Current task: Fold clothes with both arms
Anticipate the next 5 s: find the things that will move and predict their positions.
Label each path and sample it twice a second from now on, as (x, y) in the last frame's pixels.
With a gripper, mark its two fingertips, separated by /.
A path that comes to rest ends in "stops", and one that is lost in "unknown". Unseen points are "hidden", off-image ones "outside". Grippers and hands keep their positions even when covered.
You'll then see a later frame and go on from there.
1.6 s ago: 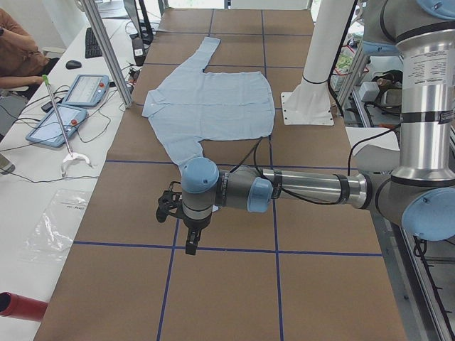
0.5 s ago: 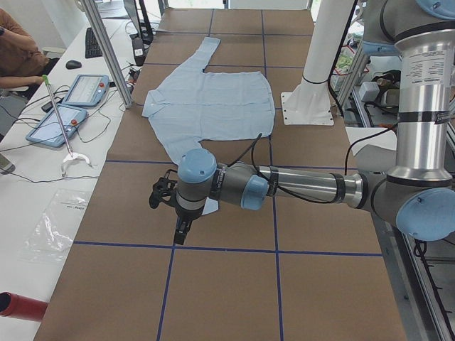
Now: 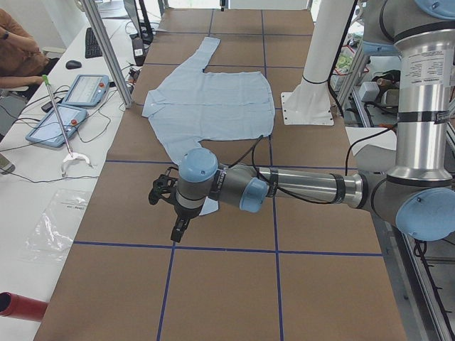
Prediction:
robot's right gripper: (223, 11)/(222, 6) (219, 22)/(219, 17) (214, 30)/(214, 25) (215, 37)/(214, 31) (217, 40)/(217, 34) (218, 41)/(217, 36) (217, 42)/(217, 38) (216, 40)/(216, 40) (213, 35)/(213, 35) (202, 43)/(201, 43) (186, 59)/(186, 59)

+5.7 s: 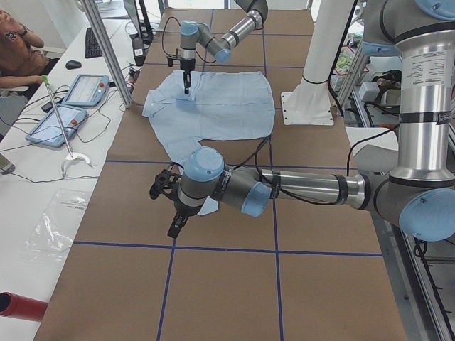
robot's left gripper: (174, 233)/(186, 210) (174, 234)/(187, 211) (174, 235)/(185, 211) (183, 220)/(186, 196) (200, 213)/(199, 192) (198, 219)/(199, 202) (198, 216)/(199, 201) (200, 216)/(201, 204) (200, 218)/(201, 208) stops
robot's right gripper: (187, 93)/(186, 93) (189, 107)/(189, 104) (190, 108)/(190, 101) (193, 81)/(193, 71) (199, 44)/(197, 36) (201, 35)/(199, 28) stops

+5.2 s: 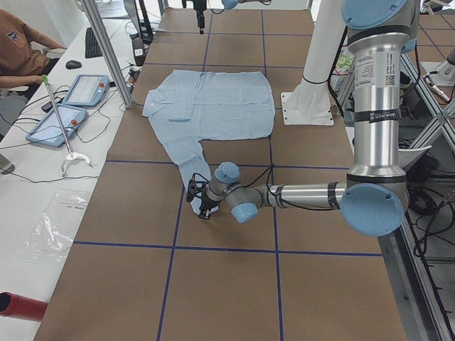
light blue shirt: (205, 115) (205, 115) (205, 115) (205, 115) (205, 115) (205, 112) (206, 108) (207, 105) stops
robot's left gripper: (200, 217)/(201, 209) (200, 216)/(201, 209) (200, 215)/(201, 209) (200, 207)/(200, 207) (202, 178)/(202, 178) (196, 122)/(196, 122) (196, 66)/(196, 66) (186, 58)/(186, 58) (183, 58)/(183, 58) (190, 71)/(190, 71) (197, 73)/(197, 73)
robot's right gripper: (202, 34)/(200, 27) (203, 34)/(201, 27) (203, 34)/(201, 27) (203, 35)/(201, 27) (208, 34)/(206, 27) (217, 32)/(215, 25) (225, 32)/(222, 25) stops

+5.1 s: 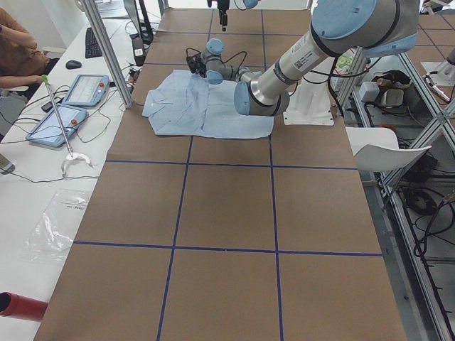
robot's left gripper: (197, 73)/(197, 73) (202, 72)/(201, 69) (210, 70)/(206, 58) (217, 82)/(214, 66) (224, 85)/(223, 69) (226, 89)/(226, 74) (226, 91)/(226, 75) (226, 91)/(226, 75) (226, 90)/(226, 74) stops
robot's right gripper: (224, 31)/(222, 25) (224, 32)/(222, 25) (225, 32)/(223, 25) (228, 39)/(227, 34) (240, 61)/(239, 55) (256, 76)/(255, 69) (258, 74)/(258, 67) (259, 75)/(258, 71) stops

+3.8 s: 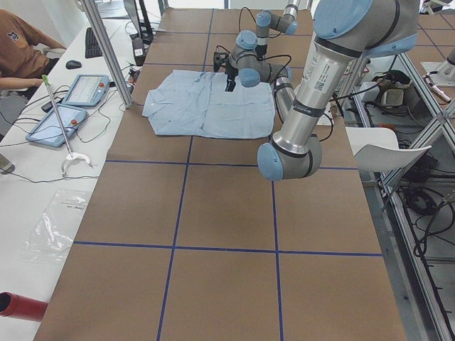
robot's left gripper: (226, 91)/(226, 75) (227, 88)/(227, 71) (227, 87)/(228, 71) (227, 87)/(227, 71) (227, 87)/(227, 71) (228, 92)/(228, 76) (240, 112)/(238, 97) (263, 126)/(259, 113) (267, 134)/(263, 123) (265, 138)/(262, 129) (264, 138)/(262, 131)
robot's right gripper: (259, 75)/(258, 72) (258, 74)/(258, 71) (258, 74)/(258, 72) (257, 75)/(257, 73) (257, 74)/(257, 74) (255, 72)/(255, 72) (253, 71)/(253, 71) stops

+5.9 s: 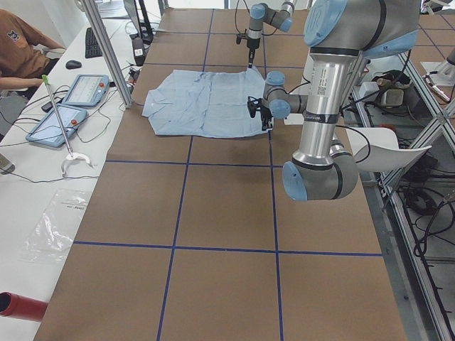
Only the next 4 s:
light blue shirt: (208, 104) (206, 104) (203, 104) (200, 104) (197, 104) (193, 104) (188, 104) (184, 104) (182, 103)
robot's left gripper: (263, 130)/(263, 130) (258, 123)/(258, 123) (253, 124)/(253, 124) (253, 124)/(253, 124) (243, 118)/(243, 118) (223, 113)/(223, 113) (195, 108)/(195, 108) (171, 111)/(171, 111) (161, 115)/(161, 115)
robot's right gripper: (250, 68)/(250, 68) (248, 66)/(248, 66) (246, 63)/(246, 63) (243, 61)/(243, 61) (237, 59)/(237, 59) (224, 54)/(224, 54) (200, 49)/(200, 49) (185, 48)/(185, 48) (181, 52)/(181, 52)

